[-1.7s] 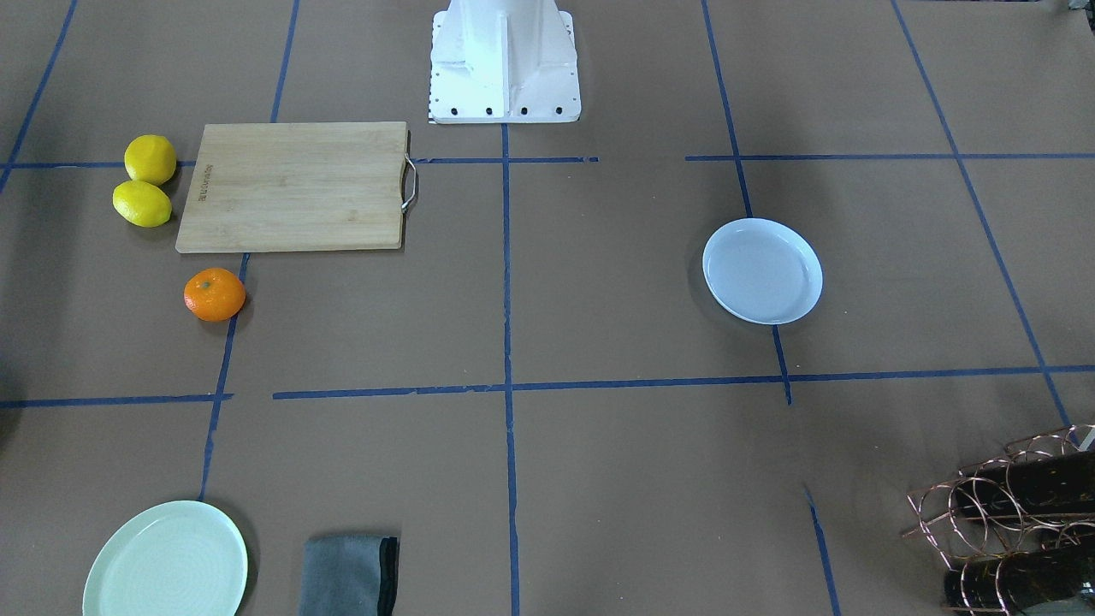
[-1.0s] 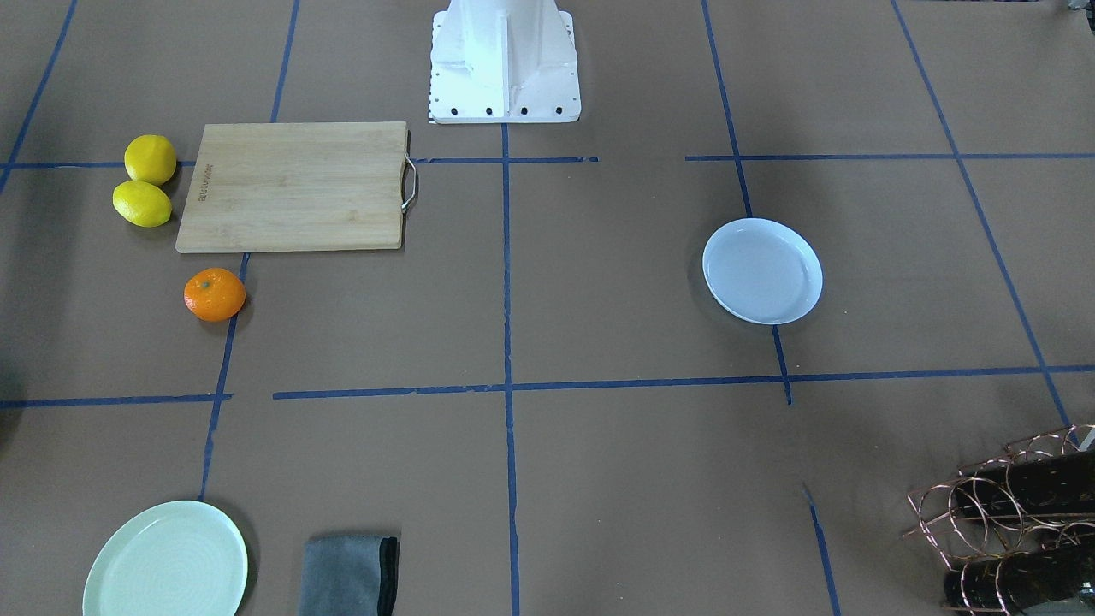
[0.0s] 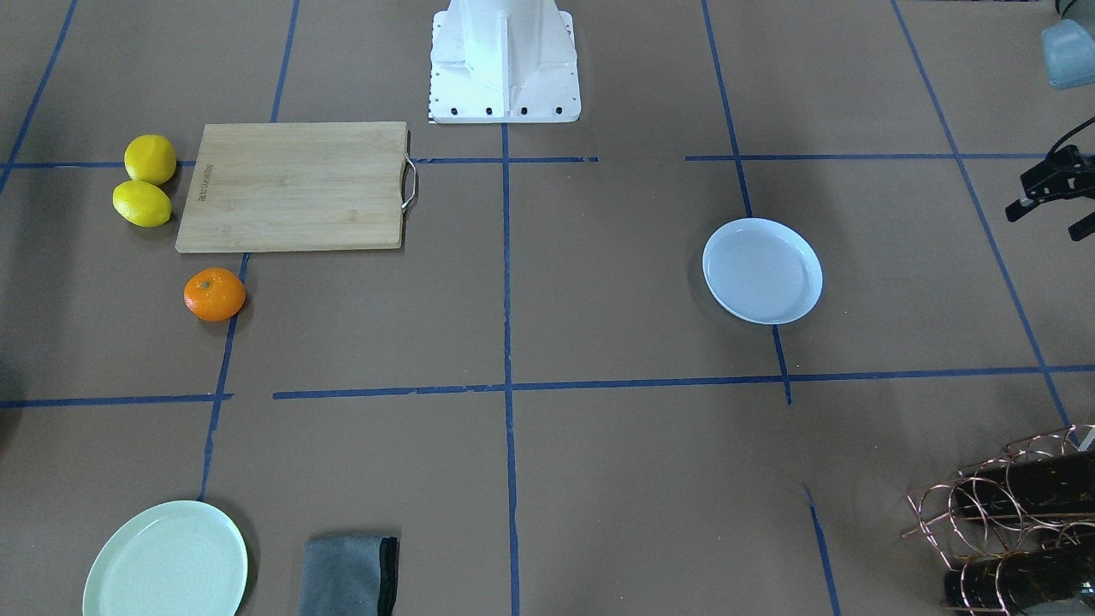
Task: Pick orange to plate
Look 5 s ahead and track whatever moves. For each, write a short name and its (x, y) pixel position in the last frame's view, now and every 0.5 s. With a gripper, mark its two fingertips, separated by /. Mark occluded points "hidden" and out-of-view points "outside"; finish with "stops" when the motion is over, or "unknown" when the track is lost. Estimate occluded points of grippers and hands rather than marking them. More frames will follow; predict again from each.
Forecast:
pale blue plate: (761, 270) (761, 270) (761, 270) (761, 270) (729, 268) (669, 264) (609, 260) (533, 272) (510, 283) (501, 291) (501, 291)
robot's left gripper: (1040, 240)/(981, 223) (935, 260)/(882, 255) (874, 279)/(824, 278) (851, 281)/(809, 280) (827, 278)/(804, 277) (796, 271)/(795, 271) (683, 258)/(681, 258) (575, 268)/(574, 268) (565, 277)/(564, 277) (565, 273)/(556, 273) (582, 257)/(542, 250)
robot's right gripper: outside outside outside outside outside outside outside outside outside outside (107, 278)/(44, 287)

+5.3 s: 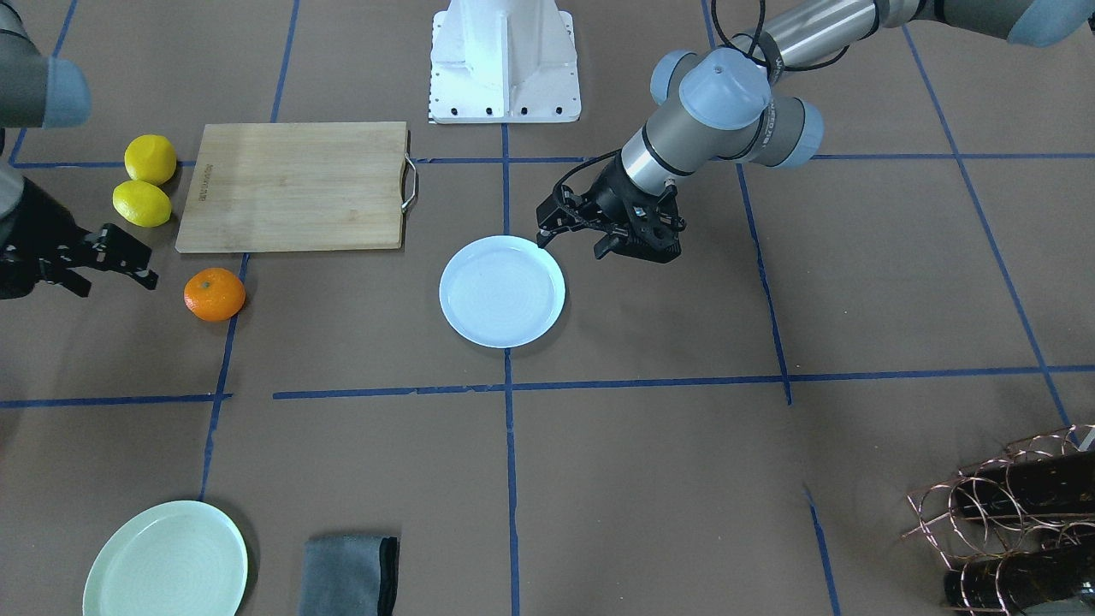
orange: (214, 294) (214, 294) (214, 294) (213, 294) (212, 294) (245, 288) (279, 281) (384, 285) (503, 288) stops
robot's left gripper: (596, 255)/(543, 244) (599, 255)/(547, 247) (606, 256)/(555, 249) (608, 256)/(557, 249) (609, 256)/(557, 249) (608, 253)/(557, 247) (604, 247)/(552, 239) (626, 232)/(576, 223) (635, 230)/(585, 222) stops
robot's right gripper: (195, 290)/(136, 294) (227, 296)/(168, 299) (237, 297)/(178, 298) (240, 301)/(181, 302) (245, 306)/(189, 306) (251, 302)/(200, 303) (340, 290)/(290, 291) (487, 307)/(436, 302) (539, 307)/(489, 302) stops

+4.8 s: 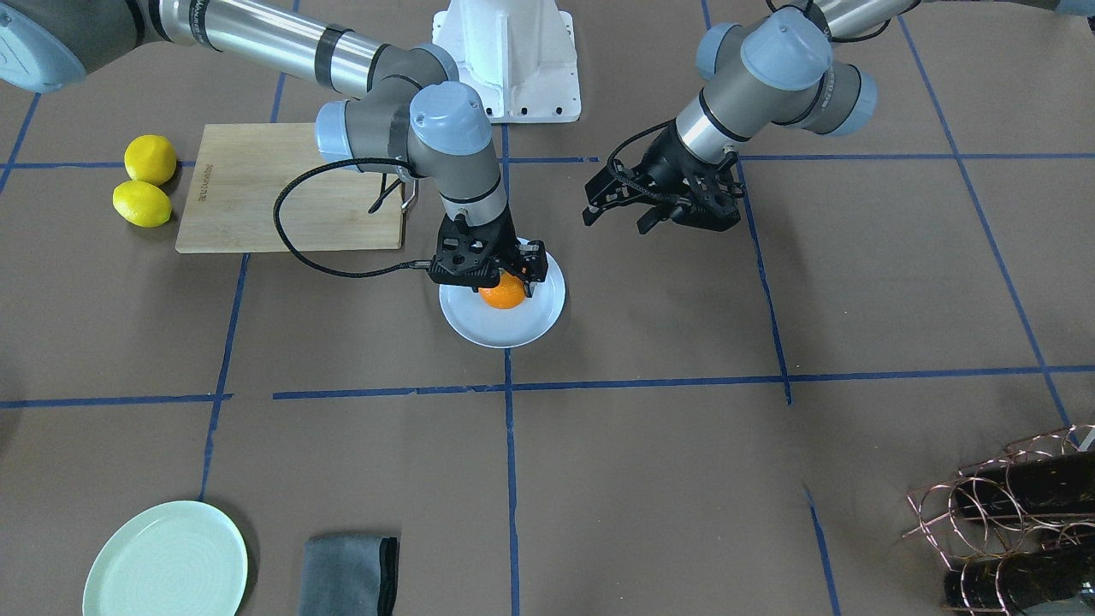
robot's left gripper: (636, 231)/(586, 222) (635, 230)/(586, 222) (636, 231)/(586, 222) (636, 230)/(586, 222) (648, 229)/(598, 220) (724, 236)/(673, 217) (935, 266)/(876, 235) outside/(1072, 229) outside stops
robot's right gripper: (536, 305)/(487, 299) (533, 307)/(483, 302) (530, 308)/(480, 302) (536, 303)/(478, 297) (460, 270)/(399, 271) (220, 263)/(153, 274) outside outside outside stops

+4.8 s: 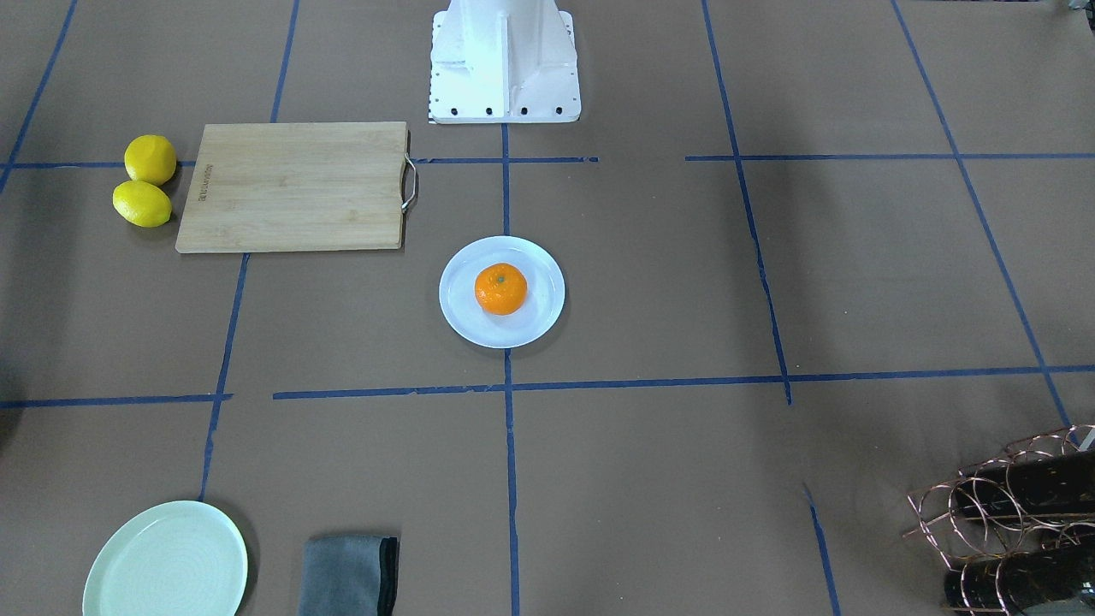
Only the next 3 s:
robot's left gripper: outside outside outside outside outside/(1093, 209) outside/(1091, 198) outside/(1091, 184)

